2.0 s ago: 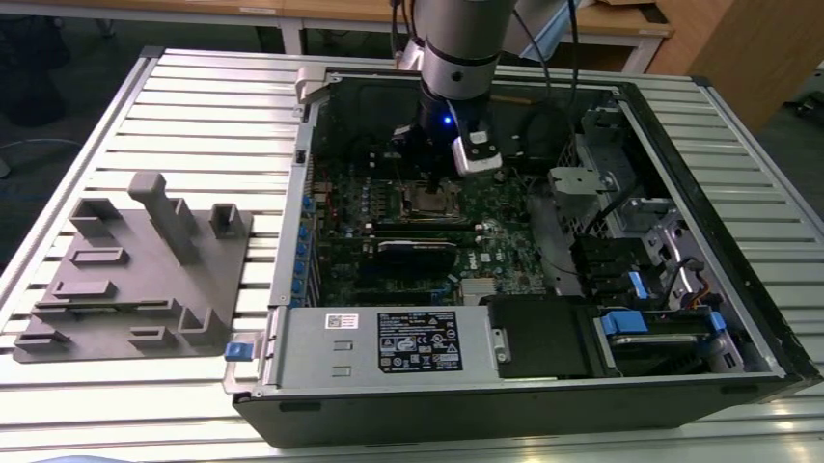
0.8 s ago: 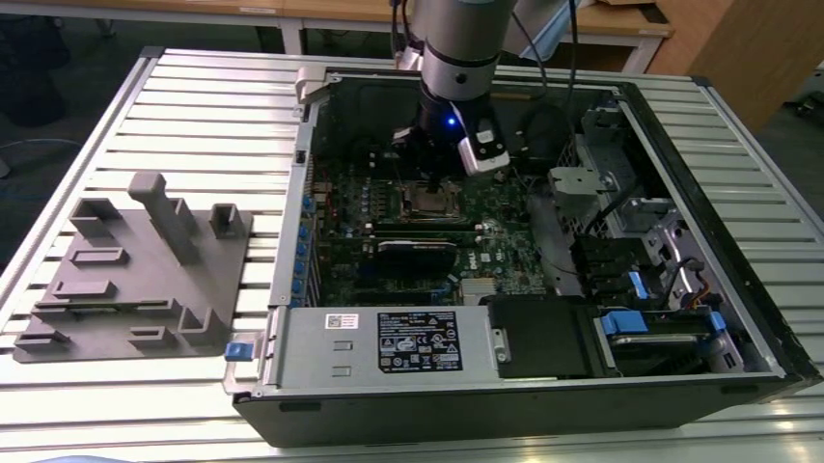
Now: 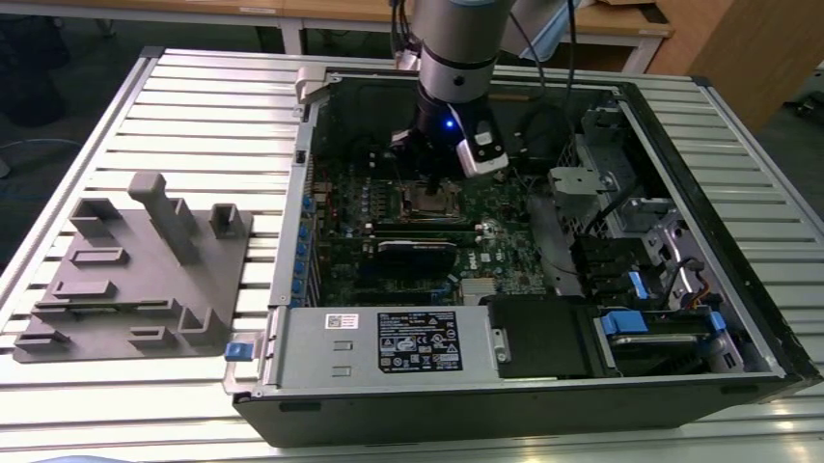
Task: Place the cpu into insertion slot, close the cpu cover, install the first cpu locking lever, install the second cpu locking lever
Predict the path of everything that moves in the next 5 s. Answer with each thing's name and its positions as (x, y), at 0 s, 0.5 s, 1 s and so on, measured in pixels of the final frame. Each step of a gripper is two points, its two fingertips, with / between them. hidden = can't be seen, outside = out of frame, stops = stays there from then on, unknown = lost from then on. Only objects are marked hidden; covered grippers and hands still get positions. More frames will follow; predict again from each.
gripper: (433, 190)/(433, 190) (427, 191)/(427, 191) (420, 192)/(419, 192) (416, 193)/(416, 193) (416, 193)/(415, 193) (414, 194)/(414, 194) (413, 196)/(413, 196) stops

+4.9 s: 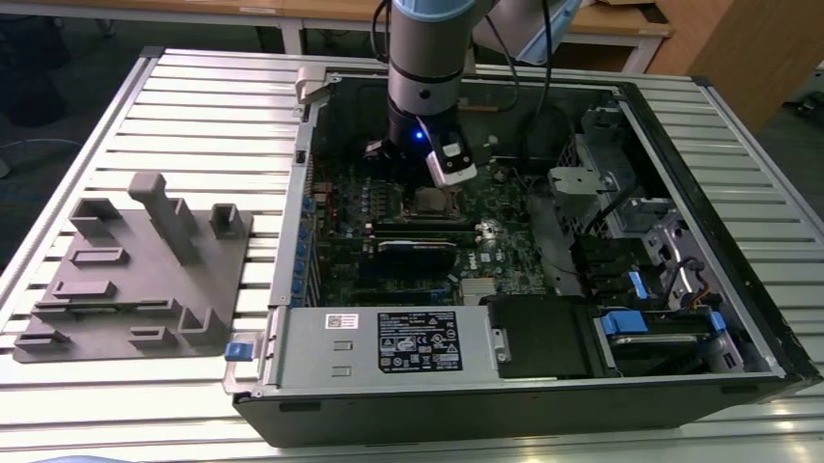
gripper: (410, 198)/(409, 198) (410, 199)/(409, 199) (410, 199)/(409, 199) (410, 198)/(410, 198) (410, 196)/(410, 196) (411, 193)/(410, 193) (411, 189)/(411, 189) (412, 189)/(412, 188) (414, 189)/(414, 189) (420, 189)/(419, 189) (427, 190)/(427, 189)

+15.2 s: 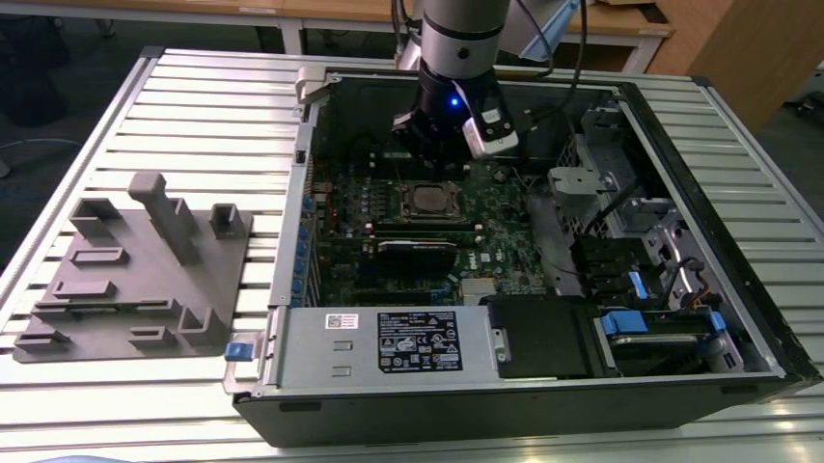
gripper: (438, 177)/(438, 177) (437, 177)/(437, 177) (430, 177)/(430, 177) (425, 177)/(425, 177) (424, 177)/(424, 177) (421, 177)/(420, 177) (414, 177)/(414, 177) (405, 177)/(404, 177) (397, 177)/(396, 177) stops

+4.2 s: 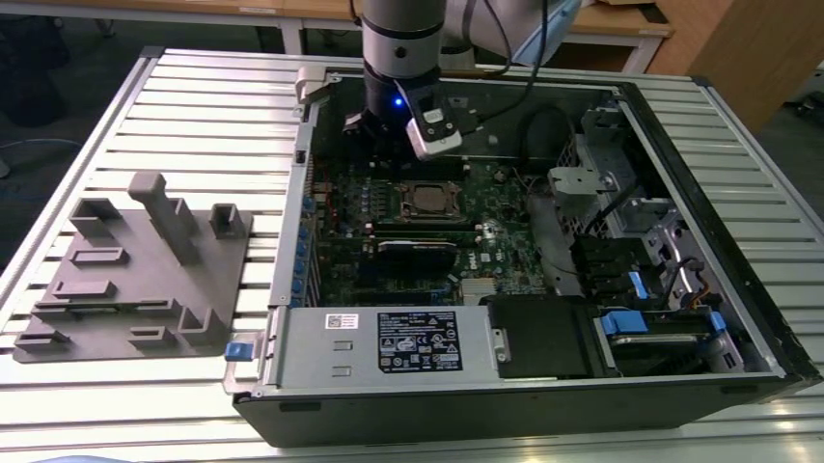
gripper: (397, 177)/(396, 177) (397, 177)/(396, 177) (397, 174)/(397, 174) (397, 171)/(397, 171) (397, 171)/(397, 171) (394, 171)/(394, 171) (387, 171)/(387, 171) (385, 171)/(384, 171) (383, 168)/(383, 168) (382, 164)/(382, 164) (382, 160)/(381, 160)

